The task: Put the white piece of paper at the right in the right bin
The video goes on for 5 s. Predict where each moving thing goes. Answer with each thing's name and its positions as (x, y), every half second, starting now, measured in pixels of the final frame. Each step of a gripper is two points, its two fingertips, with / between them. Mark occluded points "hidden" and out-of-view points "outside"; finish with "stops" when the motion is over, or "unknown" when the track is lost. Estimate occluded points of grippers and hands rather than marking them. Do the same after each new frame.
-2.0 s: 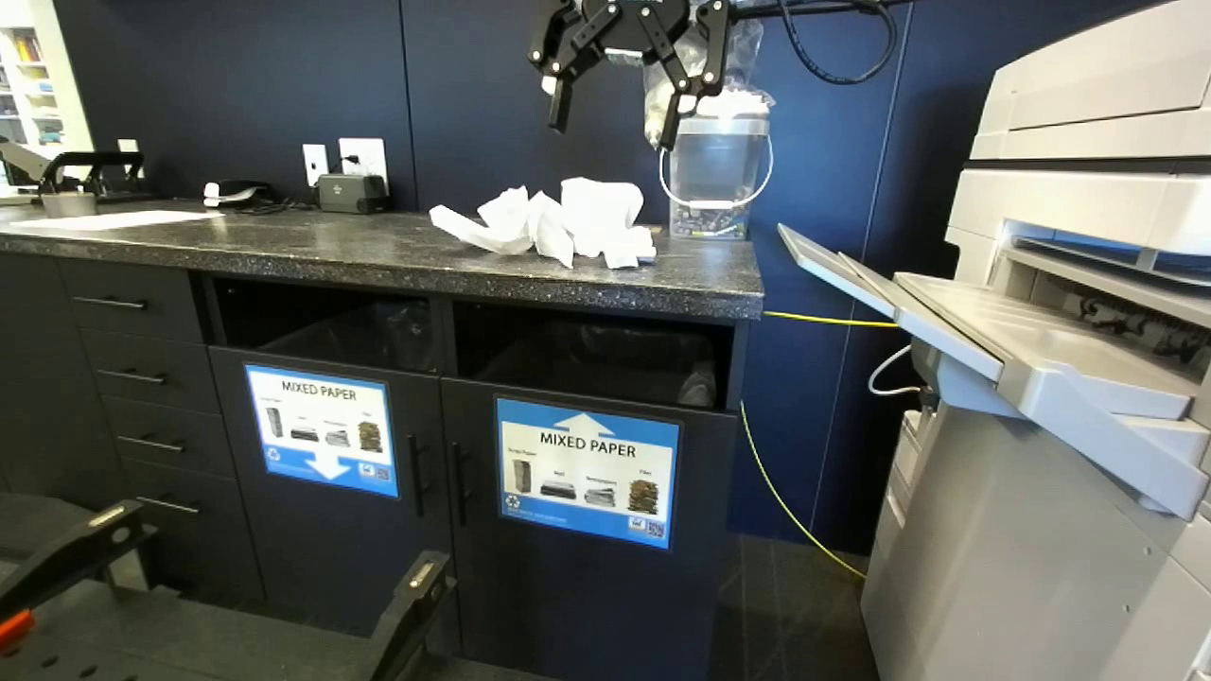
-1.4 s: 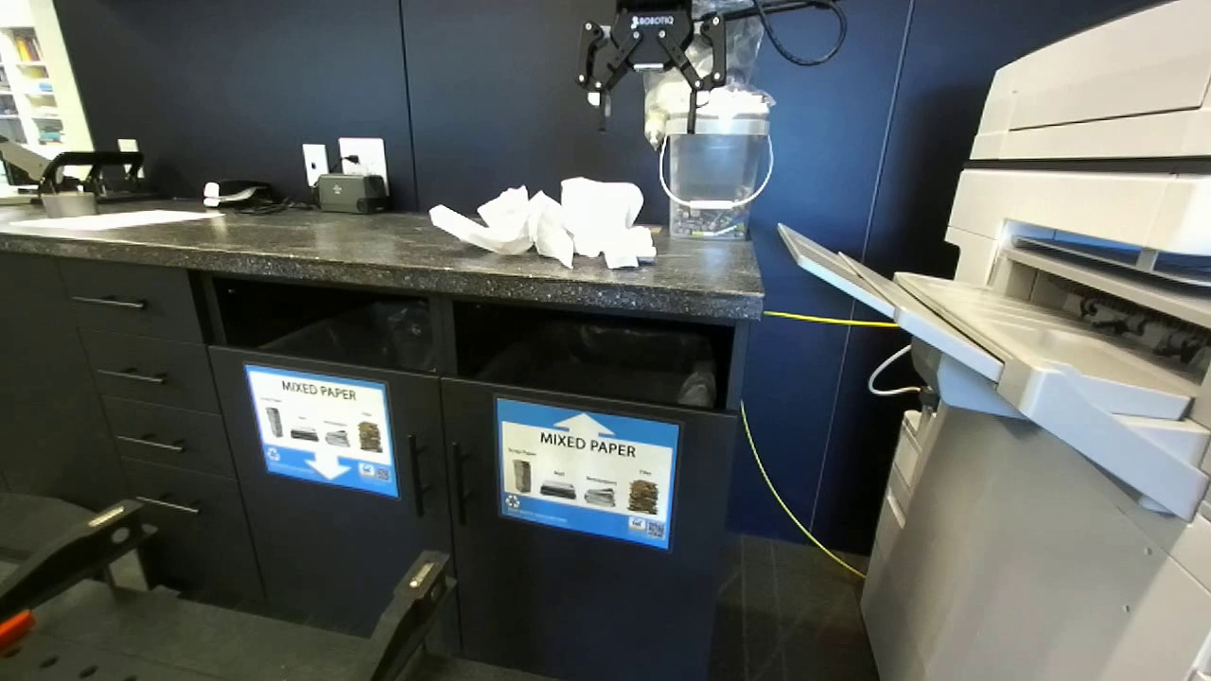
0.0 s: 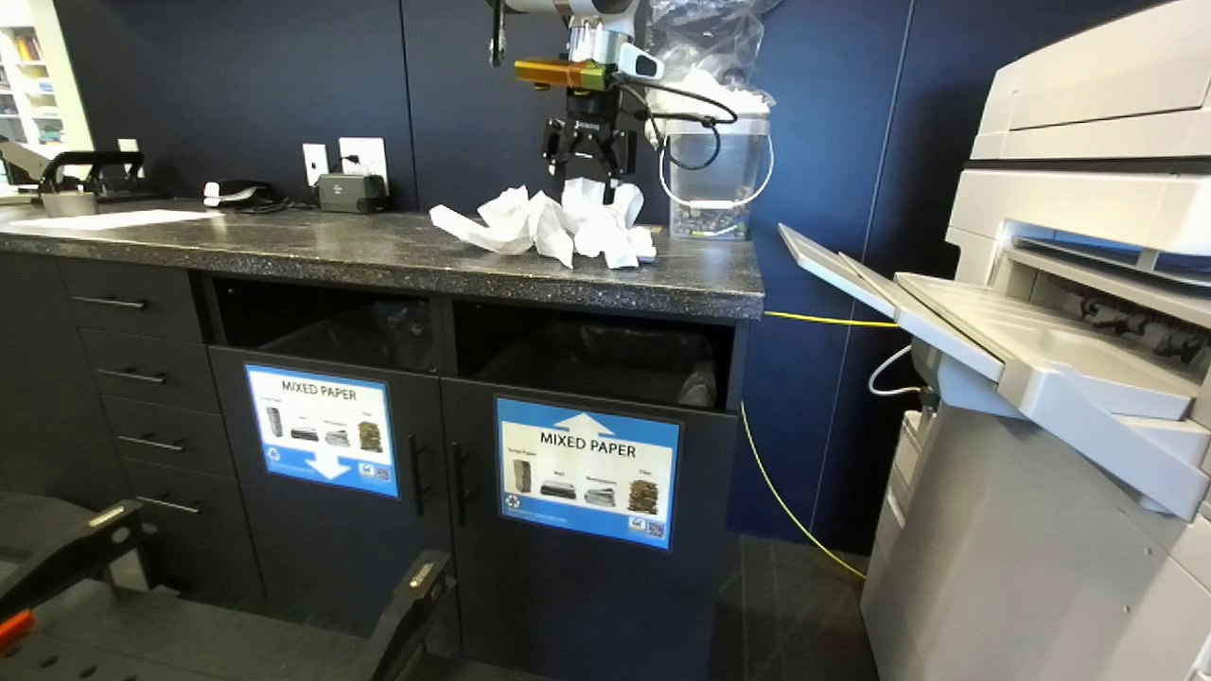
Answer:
crumpled white paper: (615, 238) (615, 238) (615, 238) (615, 238) (617, 239) (620, 240) (617, 243) (612, 246) (591, 254) (546, 292) (485, 352)
gripper: (609, 203)/(563, 193) (617, 200)/(575, 196) (627, 209)/(587, 205) (634, 225)/(595, 221) (634, 235)/(600, 231) (627, 241)/(614, 239) (623, 243)/(619, 242) (616, 248)/(612, 248) (597, 256)/(592, 256) (548, 296)/(543, 295) (489, 350)/(484, 350)

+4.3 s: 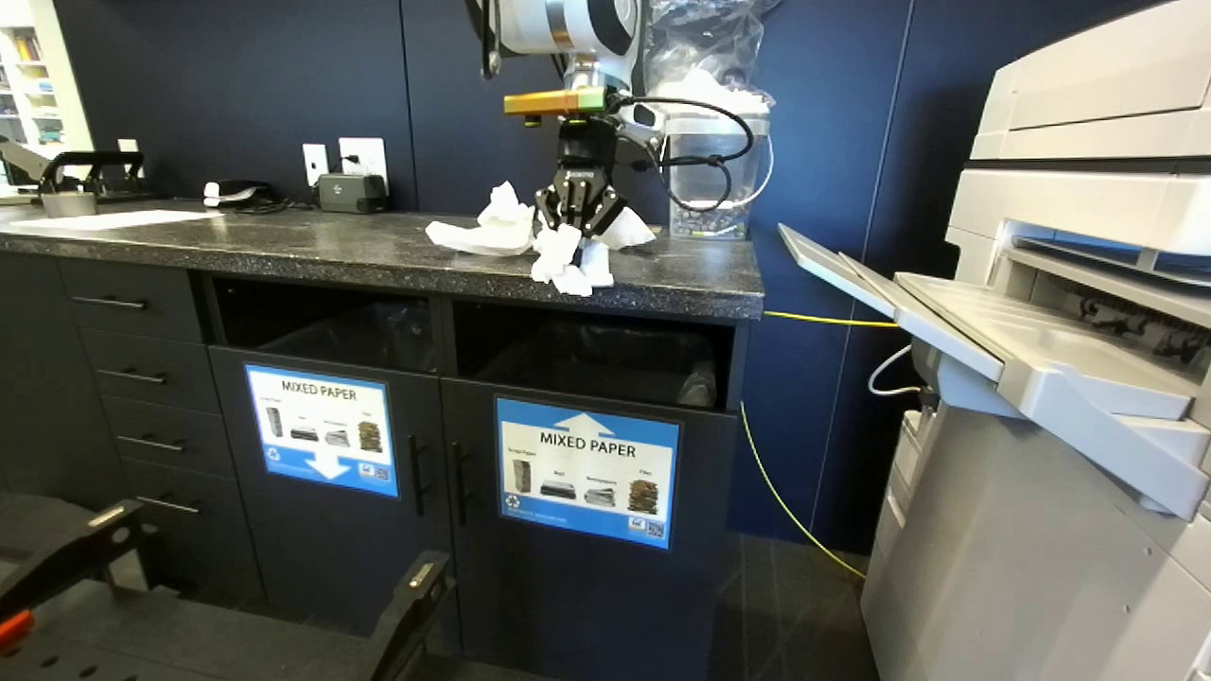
crumpled white paper: (573, 261) (515, 327) (448, 376) (435, 414) (486, 420) (523, 420) (564, 424) (578, 411) (592, 398) (602, 390) hidden
gripper: (577, 266)/(572, 266) (516, 331)/(511, 330) (449, 372)/(444, 371) (413, 417)/(408, 416) (481, 415)/(475, 415) (513, 415)/(507, 414) (546, 436)/(541, 435) (577, 415)/(572, 415) (593, 384)/(588, 385) (600, 380)/(595, 381) (613, 358)/(608, 359)

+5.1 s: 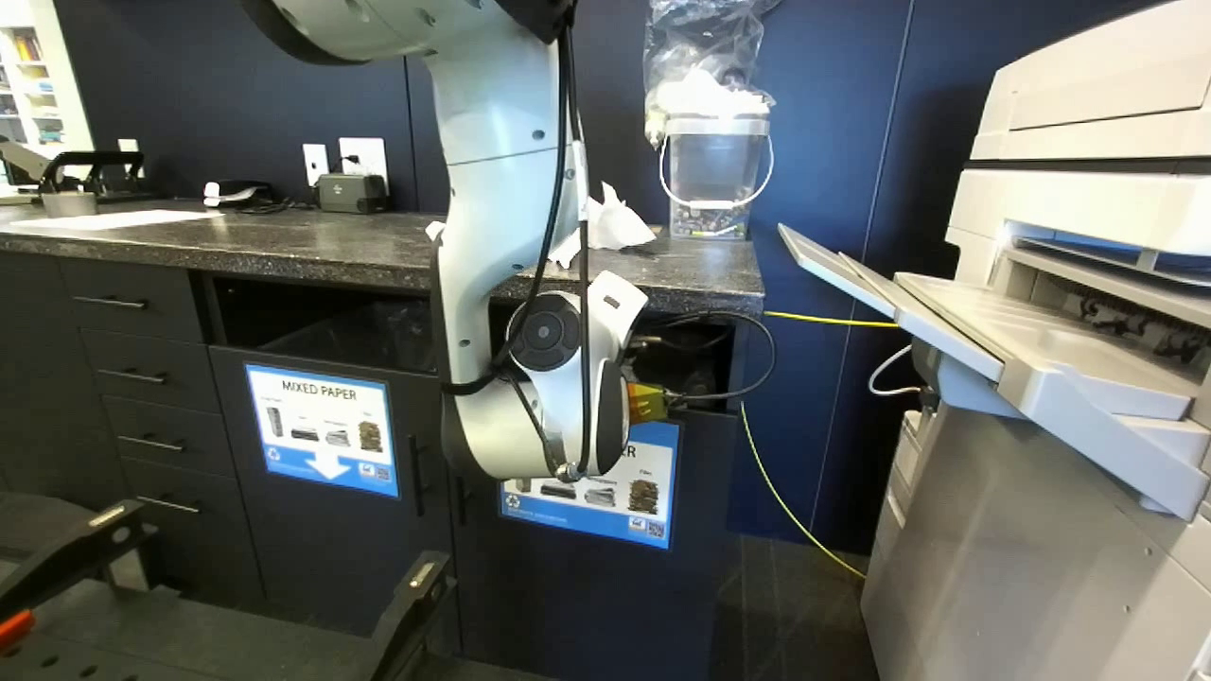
gripper: (614, 353)/(610, 354) (614, 355)/(609, 356) (614, 362)/(594, 365) (628, 360)/(579, 366) (627, 364)/(575, 370) (624, 352)/(571, 360) (608, 356)/(553, 364) (602, 370)/(540, 377) (624, 349)/(553, 362) (679, 330)/(595, 345) (766, 354)/(661, 368)

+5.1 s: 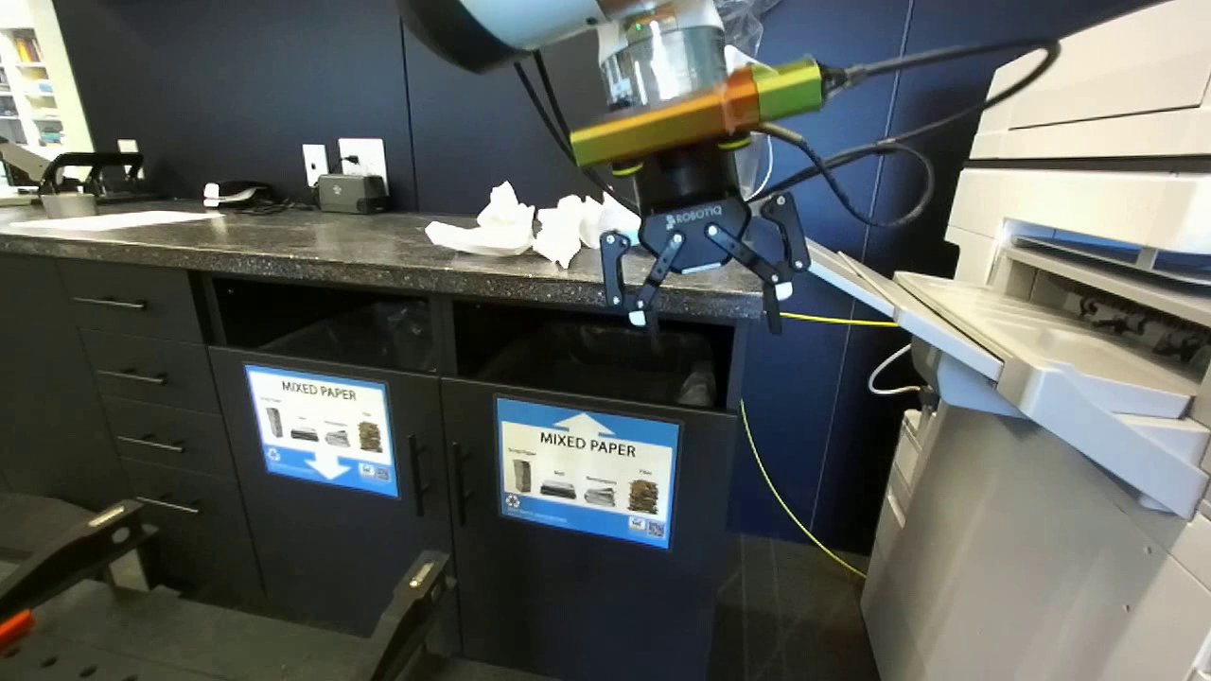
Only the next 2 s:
gripper: (774, 330)/(667, 351) (677, 145)/(570, 190) outside/(440, 8) outside unknown

